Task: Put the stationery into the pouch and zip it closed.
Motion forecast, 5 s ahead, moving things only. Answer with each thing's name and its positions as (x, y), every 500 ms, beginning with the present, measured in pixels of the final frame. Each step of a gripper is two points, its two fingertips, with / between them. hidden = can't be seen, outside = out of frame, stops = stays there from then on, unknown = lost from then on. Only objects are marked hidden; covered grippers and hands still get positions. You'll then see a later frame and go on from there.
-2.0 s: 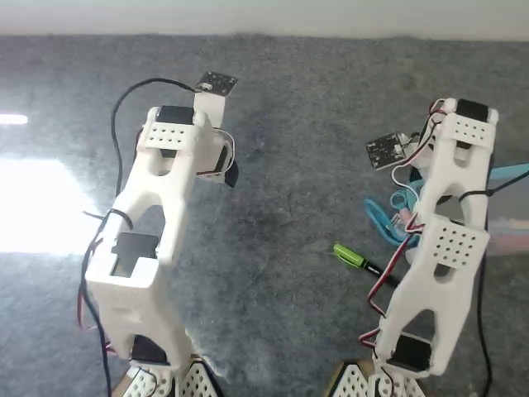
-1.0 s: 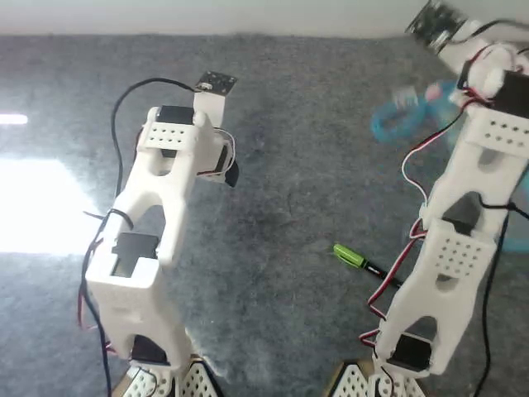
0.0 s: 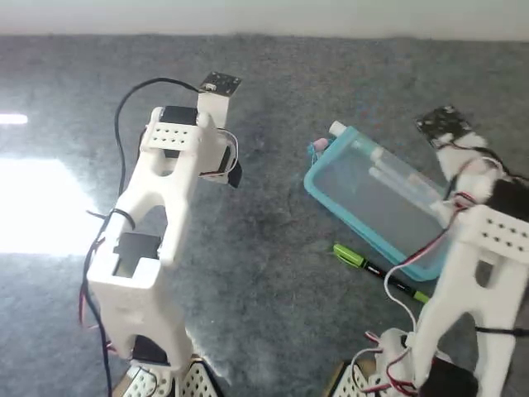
clear zip pouch with blue trim: (385, 202) (385, 202) (385, 202) (385, 202) (385, 202) (385, 203) (384, 203) (369, 147) (150, 66) (172, 75) (194, 84)
left gripper: (202, 179)/(236, 188) (256, 155)/(290, 164) (306, 147)/(336, 164) (312, 152)/(341, 170) (289, 146)/(322, 151) (293, 154)/(317, 162) (310, 155)/(316, 158) (293, 81)/(301, 84) (194, 29)/(203, 31) (198, 25)/(207, 27) (203, 21)/(211, 23)
right gripper: (445, 198)/(453, 193) (435, 189)/(442, 188) (438, 192)/(446, 192) (436, 193)/(443, 193) (436, 193)/(443, 193) (436, 193)/(443, 193) (436, 193)/(443, 193) (428, 195)/(436, 195) (431, 203)/(438, 203) (403, 165)/(410, 165) (374, 128)/(383, 127)

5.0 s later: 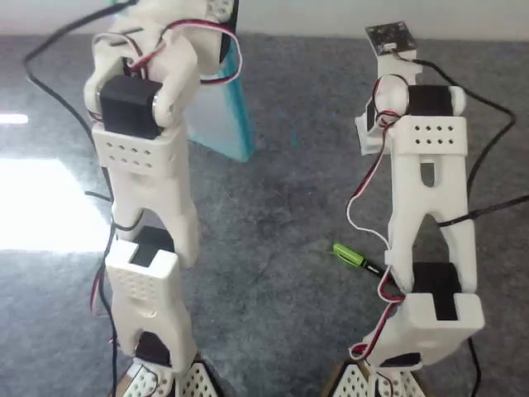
clear zip pouch with blue trim: (194, 84) (207, 110) (209, 140) (204, 194) (209, 183) (202, 176) (187, 172) (178, 170) (205, 181) (211, 188) (211, 192)
left gripper: (203, 21)/(211, 23) (210, 46)/(219, 49) (226, 98)/(234, 101) (244, 168)/(251, 174) (265, 161)/(272, 167) (254, 153)/(262, 157) (223, 143)/(230, 145) (207, 140)/(215, 141) (229, 163)/(238, 167) (234, 175)/(244, 180) (234, 177)/(244, 183)
right gripper: (374, 128)/(383, 127) (378, 125)/(386, 124) (384, 100)/(392, 98) (374, 90)/(383, 88) (365, 116)/(373, 112) (347, 138)/(355, 134) (323, 158)/(331, 153) (304, 172)/(312, 167) (292, 167)/(300, 162) (276, 169)/(284, 163) (269, 175)/(278, 169)

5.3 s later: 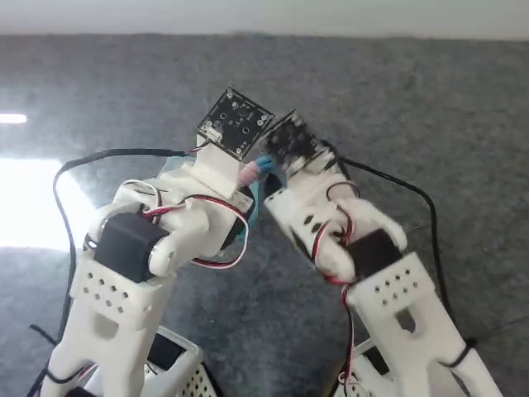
clear zip pouch with blue trim: (211, 194) (215, 206) (218, 217) (262, 191) (269, 178) (240, 177) (223, 189) (229, 204) (228, 198) (223, 189) (211, 176)
left gripper: (233, 179)/(243, 184) (228, 176)/(249, 190) (223, 174)/(256, 196) (184, 159)/(232, 179) (194, 171)/(245, 194) (192, 173)/(249, 196) (193, 167)/(253, 190) (197, 169)/(254, 193) (182, 186)/(238, 212) (165, 195)/(218, 219) (146, 193)/(194, 210)
right gripper: (265, 179)/(274, 172) (299, 151)/(307, 145) (332, 123)/(340, 117) (337, 91)/(346, 86) (292, 65)/(301, 59) (220, 57)/(227, 48) (177, 53)/(183, 43) (188, 47)/(195, 37) (206, 38)/(214, 27) (220, 31)/(229, 20) (228, 30)/(237, 19)

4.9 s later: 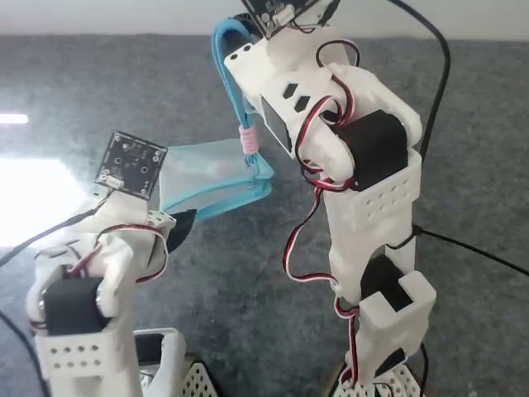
clear zip pouch with blue trim: (213, 178) (203, 169) (204, 164) (208, 161) (202, 148) (194, 132) (260, 168) (266, 185) (272, 199) (298, 182) (348, 144)
left gripper: (147, 192)/(197, 209) (140, 197)/(184, 211) (133, 200)/(177, 212) (126, 203)/(171, 212) (132, 191)/(178, 202) (132, 180)/(179, 188) (126, 171)/(177, 177) (162, 193)/(211, 210) (193, 211)/(241, 237) (216, 218)/(258, 244) (260, 227)/(296, 253)
right gripper: (226, 29)/(236, 18) (235, 34)/(245, 24) (243, 35)/(253, 26) (250, 36)/(260, 26) (252, 42)/(260, 30) (255, 48)/(260, 35) (290, 76)/(293, 60) (283, 66)/(288, 52) (279, 57)/(285, 43) (321, 47)/(329, 36) (406, 35)/(416, 30)

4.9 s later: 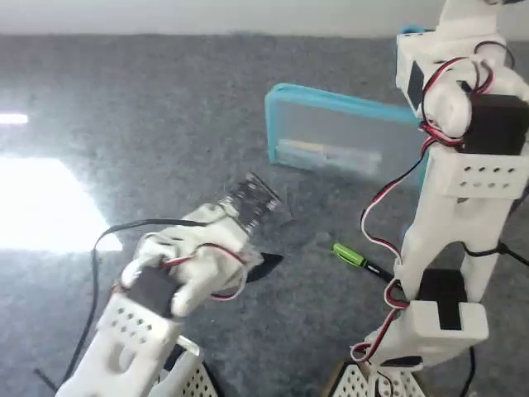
clear zip pouch with blue trim: (350, 138) (343, 165) (349, 147) (349, 154) (349, 154) (349, 154) (330, 168) (262, 174) (237, 170) (249, 166) (246, 160)
green and black marker: (382, 274) (382, 274) (382, 274) (382, 276) (361, 288) (298, 288) (209, 226) (139, 206) (142, 211) (167, 201) (168, 187)
left gripper: (248, 228)/(283, 257) (308, 221)/(348, 237) (339, 250)/(379, 260) (345, 251)/(372, 261) (342, 251)/(358, 257) (302, 235)/(310, 237) (213, 174)/(222, 176) (133, 161)/(144, 162) (117, 168)/(128, 168) (127, 157)/(138, 156) (127, 143)/(138, 141)
right gripper: (407, 35)/(417, 30) (403, 36)/(413, 31) (411, 36)/(421, 31) (411, 36)/(421, 31) (411, 36)/(421, 31) (411, 36)/(421, 31) (340, 43)/(350, 35) (239, 47)/(249, 36) (207, 24)/(217, 17) (214, 1)/(224, 0) (224, 0)/(234, 0)

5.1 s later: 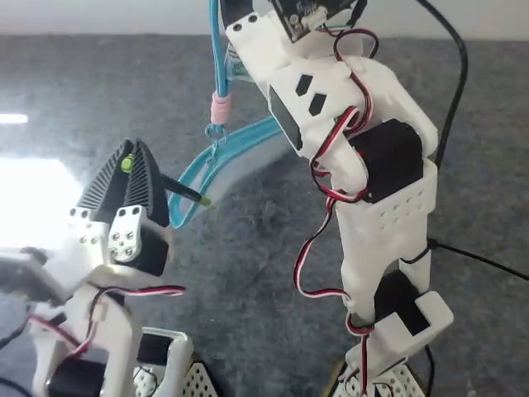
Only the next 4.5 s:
clear zip pouch with blue trim: (246, 159) (246, 160) (254, 167) (254, 167) (257, 168) (254, 164) (252, 160) (252, 157) (251, 158) (284, 141)
green and black marker: (168, 184) (163, 184) (160, 185) (164, 188) (172, 195) (178, 198) (184, 200) (193, 206) (186, 218) (199, 227)
left gripper: (127, 140)/(138, 138) (118, 141)/(129, 138) (115, 141)/(126, 141) (123, 144)/(134, 142) (136, 149)/(146, 148) (151, 153)/(162, 153) (167, 158)/(178, 157) (187, 167)/(197, 168) (178, 201)/(190, 204) (178, 215)/(189, 219)
right gripper: (226, 0)/(236, 0) (226, 0)/(236, 0) (227, 0)/(237, 0) (227, 0)/(237, 0) (228, 0)/(238, 0) (233, 0)/(243, 0) (237, 0)/(247, 0) (241, 0)/(251, 0) (242, 0)/(253, 0) (281, 0)/(301, 0)

